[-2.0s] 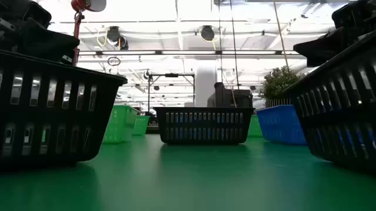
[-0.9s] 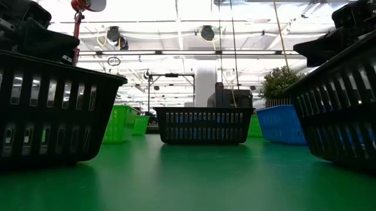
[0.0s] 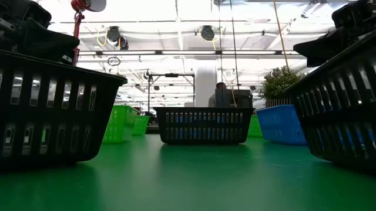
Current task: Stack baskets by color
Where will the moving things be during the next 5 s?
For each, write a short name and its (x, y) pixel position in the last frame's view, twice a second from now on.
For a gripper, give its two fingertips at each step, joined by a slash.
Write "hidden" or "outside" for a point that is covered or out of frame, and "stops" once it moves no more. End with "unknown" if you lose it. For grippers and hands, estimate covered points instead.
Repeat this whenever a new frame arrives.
robot's left gripper: (76, 41)/(74, 39) (76, 41)/(74, 39) (76, 41)/(74, 39) (76, 41)/(74, 39) (76, 41)/(74, 39) (76, 41)/(74, 40) (76, 41)/(74, 39) (79, 24)/(79, 24) outside outside outside
robot's right gripper: (297, 48)/(297, 48) (297, 47)/(297, 47) (295, 16)/(295, 16) outside outside outside outside stops

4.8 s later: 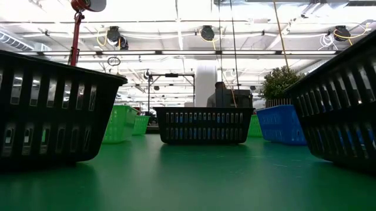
robot's right gripper: outside outside outside outside outside outside (263, 11)/(263, 11) (280, 56)/(279, 58) (293, 74)/(290, 77) (295, 76)/(289, 79) (314, 97)/(306, 99)

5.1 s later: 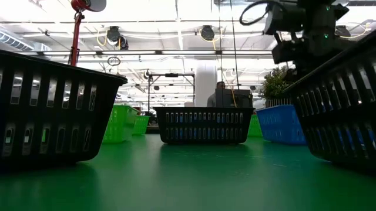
blue plastic basket: (293, 125) (293, 125) (290, 125) (276, 91) (261, 56) (247, 29) (232, 11) (223, 4) (220, 2) (218, 1) (205, 1)
blue plastic basket: (201, 123) (201, 123) (201, 123) (201, 123) (201, 123) (201, 123) (201, 123) (201, 123) (200, 123) (195, 123) (193, 123)
robot's left gripper: outside outside outside outside outside (168, 15)/(168, 14) (175, 75)/(175, 75) (174, 105)/(174, 105) (177, 116)/(177, 116) (166, 124)/(166, 124) (161, 76)/(161, 76)
robot's right gripper: (316, 101)/(307, 103) (316, 112)/(308, 113) (310, 112)/(309, 112) (289, 82)/(289, 82) (270, 50)/(269, 50) (260, 23)/(260, 24) (249, 10)/(249, 10) (238, 7)/(238, 7) (237, 7)/(237, 7) (233, 3)/(234, 4) outside

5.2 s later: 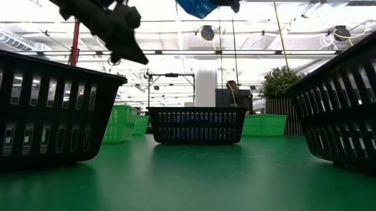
blue plastic basket: (198, 2) (194, 37) (192, 70) (192, 93) (193, 102) (193, 111) (193, 118) stops
robot's left gripper: (148, 62)/(148, 62) (129, 41)/(129, 41) (128, 41)/(128, 41) (128, 42)/(128, 42) (127, 45)/(127, 44) (126, 45)/(126, 45) (127, 46)/(127, 46) (127, 46)/(127, 46) (127, 46)/(127, 46) (124, 43)/(125, 42) (124, 42)/(124, 41)
robot's right gripper: (208, 8)/(209, 8) (205, 39)/(205, 39) (209, 74)/(209, 74) (210, 91)/(209, 91) (209, 99)/(209, 99) (212, 109)/(212, 109) (211, 108)/(211, 109) (213, 110)/(213, 112) (213, 82)/(216, 85) (232, 48)/(235, 54) (304, 40)/(309, 48)

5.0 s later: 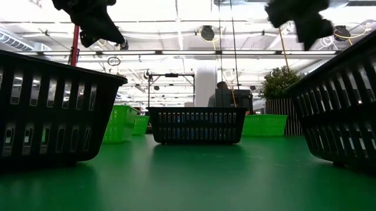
blue plastic basket: (365, 127) (365, 127) (365, 127) (365, 127) (365, 127) (363, 119) (342, 77) (286, 50) (233, 45) (212, 45) (204, 33)
robot's left gripper: (124, 42)/(124, 41) (124, 42)/(124, 41) (124, 43)/(125, 42) (125, 43)/(125, 42) (125, 44)/(125, 42) (125, 43)/(125, 42) (137, 31)/(137, 29) (163, 21)/(167, 7) (186, 30)/(194, 12) (185, 42)/(191, 33) (186, 40)/(186, 40)
robot's right gripper: (304, 40)/(309, 48) outside outside outside outside outside (360, 44)/(360, 44) (279, 32)/(279, 32) (234, 36)/(234, 36) (221, 31)/(221, 31) (202, 14)/(205, 20)

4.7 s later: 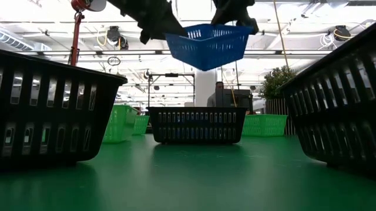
blue plastic basket: (209, 46) (201, 25) (181, 26) (168, 24) (171, 32) (184, 59) (193, 84) (193, 92) (193, 99) (192, 105) (186, 109)
robot's left gripper: (187, 40)/(189, 38) (182, 37)/(182, 37) (166, 43)/(166, 43) (150, 30)/(150, 30) (153, 39)/(153, 39) (163, 69)/(163, 69) (174, 91)/(174, 91) (173, 97)/(173, 97) (172, 101)/(172, 101) (170, 105)/(170, 104) (163, 108)/(163, 108)
robot's right gripper: (214, 26)/(215, 26) (203, 11)/(209, 23) (216, 9)/(225, 22) (225, 19)/(233, 27) (238, 24)/(243, 29) (249, 21)/(253, 26) (259, 18)/(263, 24) stops

